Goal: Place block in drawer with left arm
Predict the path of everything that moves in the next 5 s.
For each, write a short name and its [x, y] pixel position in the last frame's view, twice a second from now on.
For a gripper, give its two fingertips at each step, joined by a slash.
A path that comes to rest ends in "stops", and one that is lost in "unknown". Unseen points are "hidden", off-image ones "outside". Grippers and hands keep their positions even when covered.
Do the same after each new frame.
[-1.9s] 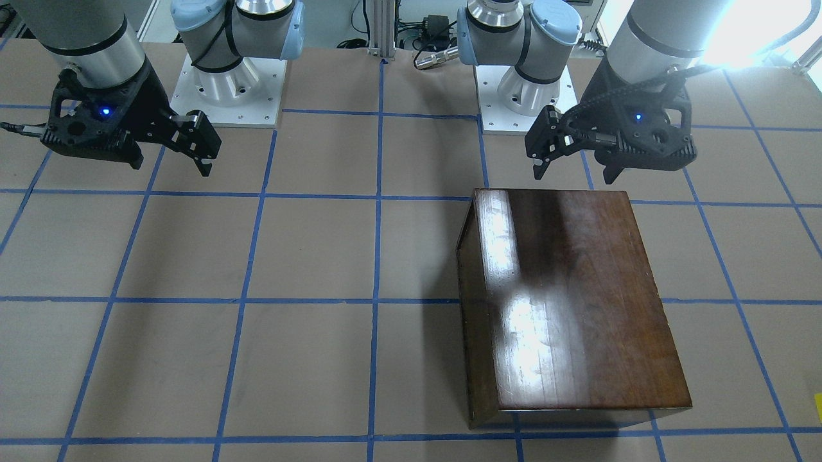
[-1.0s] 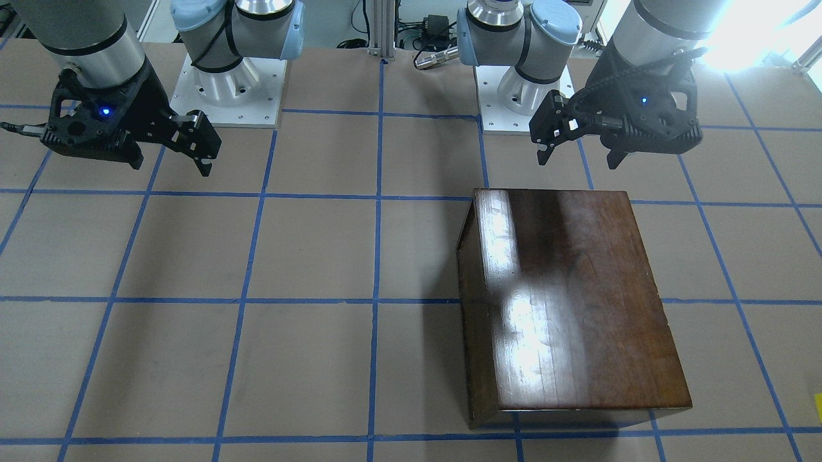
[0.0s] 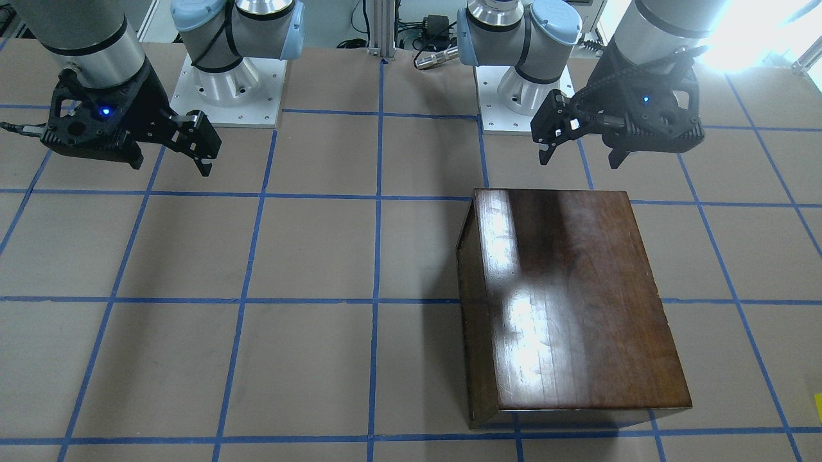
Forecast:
robot's left gripper: [607, 165]/[544, 161] [607, 165]/[544, 161] [632, 179]/[569, 178] [684, 231]/[625, 231] [740, 269]/[683, 267] [764, 288]/[712, 283] [746, 302]/[703, 296] [710, 305]/[673, 296] [687, 308]/[653, 298] [678, 311]/[646, 301] [675, 314]/[646, 305]

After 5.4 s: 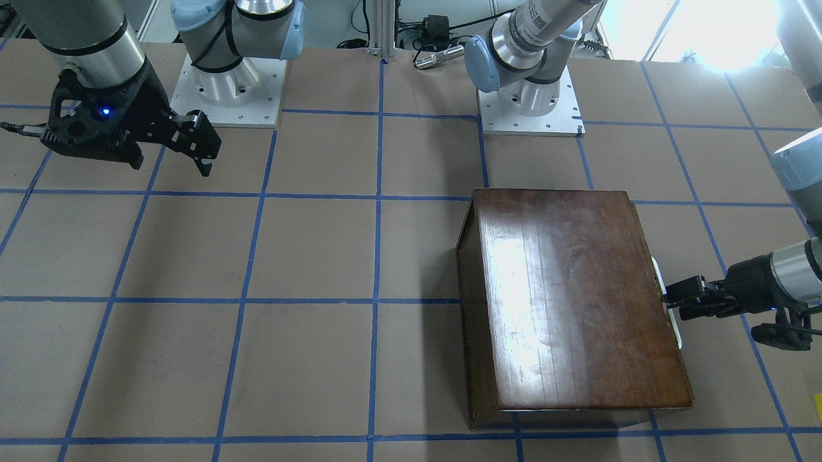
wooden drawer: [581, 303] [592, 303] [603, 303] [607, 303] [613, 303] [621, 303] [629, 303] [636, 303] [643, 303] stops
robot's left gripper: [678, 315]/[651, 307] [690, 314]/[663, 307] [701, 312]/[674, 306] [706, 311]/[679, 306] [712, 309]/[684, 304] [720, 307]/[691, 302] [730, 303]/[700, 299] [738, 302]/[707, 299] [752, 301]/[719, 298] [770, 299]/[727, 296] outside/[776, 302]

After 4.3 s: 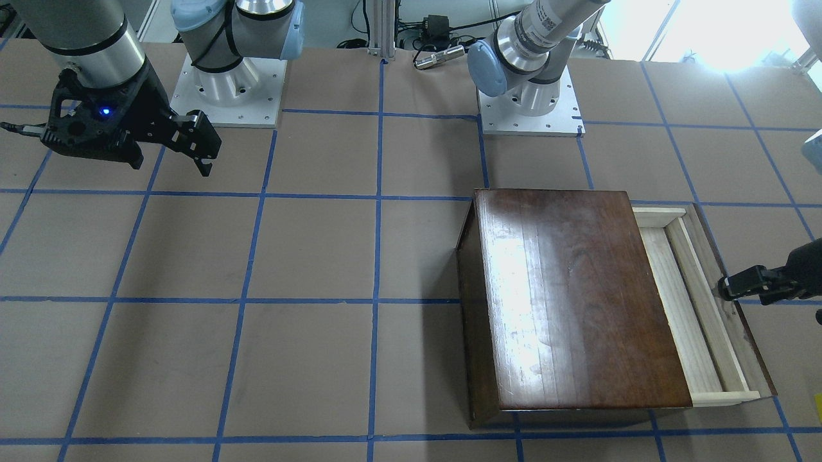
robot's left gripper: [758, 301]/[722, 298] [792, 298]/[746, 296] outside/[808, 320] outside outside outside outside outside/[820, 405] outside/[821, 407] outside outside

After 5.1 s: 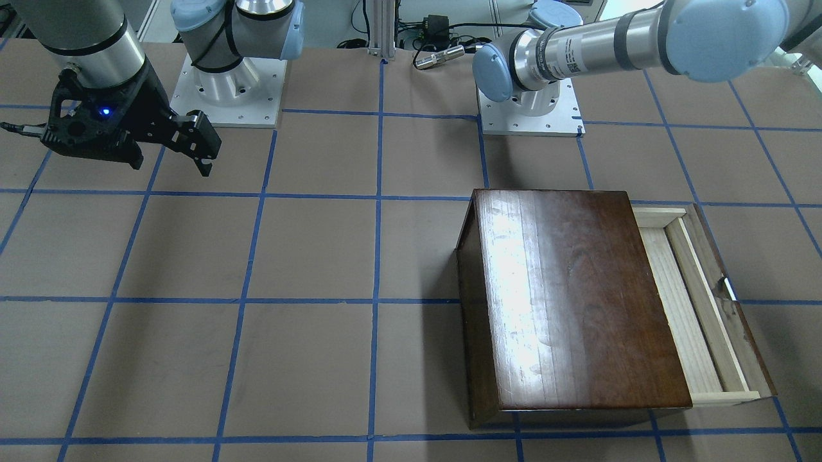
yellow block: hidden hidden hidden hidden [728, 293] [703, 295] [693, 300] [688, 305] stops
robot's left gripper: outside outside outside/[809, 283] [788, 280]/[760, 280] [741, 293]/[714, 295] [710, 295]/[683, 297] [690, 302]/[664, 303] [691, 307]/[663, 307] [712, 303]/[666, 304] [728, 284]/[679, 285] [740, 233]/[688, 234]

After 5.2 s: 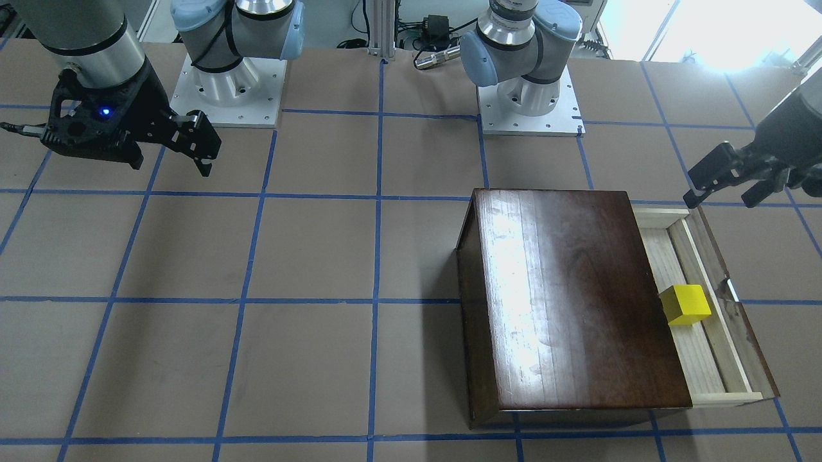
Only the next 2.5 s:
robot's left gripper: [741, 206]/[687, 206] [733, 167]/[678, 167] [697, 168]/[640, 168] [632, 176]/[573, 178] [599, 184]/[539, 185] [603, 189]/[541, 189]

